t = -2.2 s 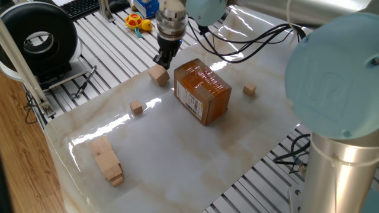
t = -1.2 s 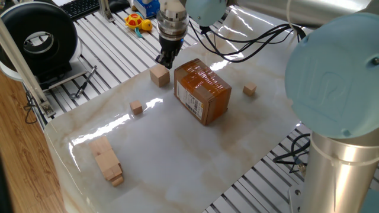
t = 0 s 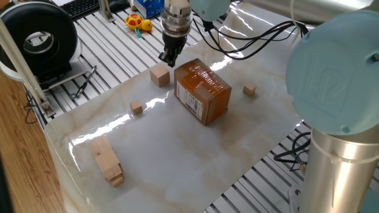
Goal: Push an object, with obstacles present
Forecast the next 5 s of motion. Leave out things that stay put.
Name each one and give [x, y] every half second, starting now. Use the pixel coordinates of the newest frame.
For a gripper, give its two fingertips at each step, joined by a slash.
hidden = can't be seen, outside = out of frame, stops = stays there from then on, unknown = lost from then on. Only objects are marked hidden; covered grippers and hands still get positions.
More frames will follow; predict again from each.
large wooden cube: [160, 76] [160, 76] [159, 77] [154, 81] [149, 85] stops
gripper: [171, 66]/[171, 65] [170, 65]/[170, 64] [168, 68]/[168, 68] [158, 75]/[158, 75] [154, 78]/[154, 77] [155, 76]/[156, 76] [159, 72]/[159, 72] [162, 69]/[162, 68] [161, 69]/[161, 69] [157, 74]/[158, 73] [151, 79]/[152, 79]

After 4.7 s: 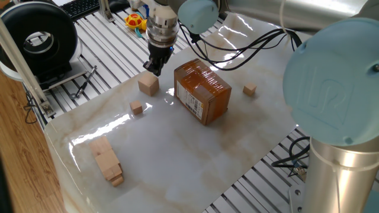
large wooden cube: [149, 85] [146, 86] [144, 88] [143, 89] [143, 89] [143, 89] [143, 89] [143, 89] [143, 89] [145, 91] [149, 95]
gripper: [156, 75]/[157, 74] [150, 80]/[150, 80] [150, 81]/[150, 81] [151, 79]/[151, 79] [150, 77]/[150, 77] [141, 74]/[141, 74] [137, 73]/[138, 73] [134, 74]/[134, 74] [132, 78]/[132, 78] [137, 83]/[137, 83] [141, 86]/[141, 86]

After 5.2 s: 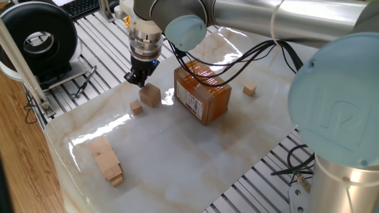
large wooden cube: [150, 95] [151, 96] [153, 98] [157, 102] [157, 104] [160, 110] [161, 112] [164, 117] [165, 120] [167, 122] [168, 123]
gripper: [140, 86]/[141, 85] [140, 85]/[141, 85] [147, 89]/[148, 89] [152, 92]/[152, 92] [151, 94]/[151, 93] [153, 100]/[154, 100] [155, 102]/[155, 101] [155, 108]/[155, 108] [155, 111]/[155, 110] [156, 111]/[156, 111] [159, 113]/[159, 113]

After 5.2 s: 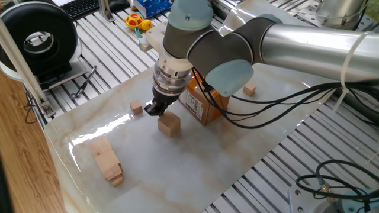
large wooden cube: [169, 124] [169, 124] [169, 124] [169, 124] [169, 124] [168, 124] [166, 127] [163, 130] stops
gripper: [159, 113]/[159, 113] [158, 111]/[158, 110] [163, 105]/[163, 105] [166, 102]/[166, 102] [174, 106]/[174, 106] [174, 112]/[174, 112] [170, 117]/[170, 116] [166, 119]/[166, 119] [166, 120]/[167, 120] [169, 116]/[170, 115] [172, 112]/[172, 112]

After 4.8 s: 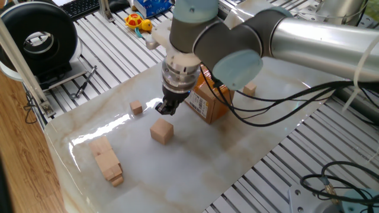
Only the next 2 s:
gripper: [170, 113]/[170, 113] [172, 110]/[172, 110] [171, 105]/[172, 105] [177, 103]/[178, 103] [180, 97]/[180, 96]

